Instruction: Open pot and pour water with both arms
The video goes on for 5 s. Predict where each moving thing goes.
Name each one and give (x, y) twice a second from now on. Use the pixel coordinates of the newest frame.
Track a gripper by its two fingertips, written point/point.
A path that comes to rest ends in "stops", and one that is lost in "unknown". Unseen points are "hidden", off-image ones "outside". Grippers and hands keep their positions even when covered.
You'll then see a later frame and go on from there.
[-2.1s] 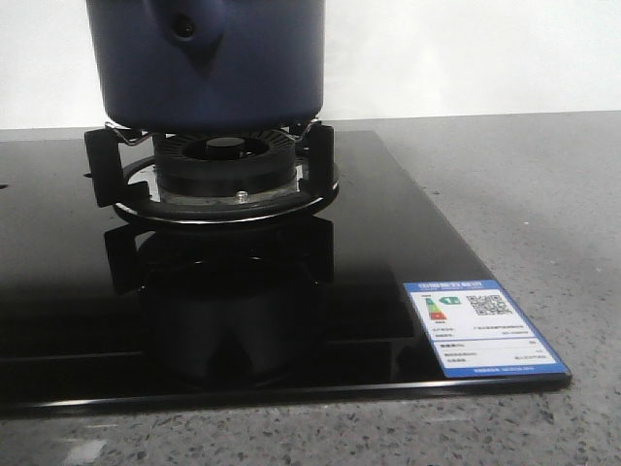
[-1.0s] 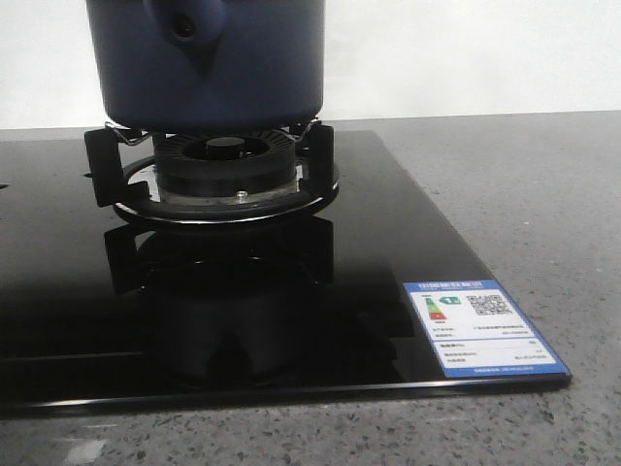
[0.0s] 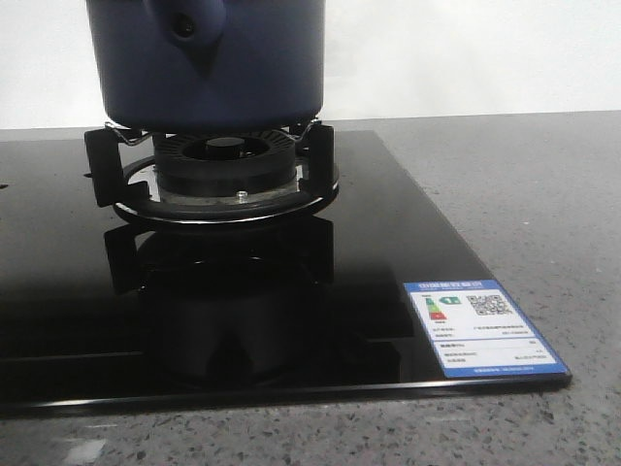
light blue cup: hidden hidden hidden hidden hidden hidden (611, 93) (608, 111) (611, 116) (614, 119) (615, 120)
right gripper: outside outside outside outside outside outside (588, 130)/(619, 118) (581, 145)/(619, 132) (577, 149)/(619, 134) outside outside

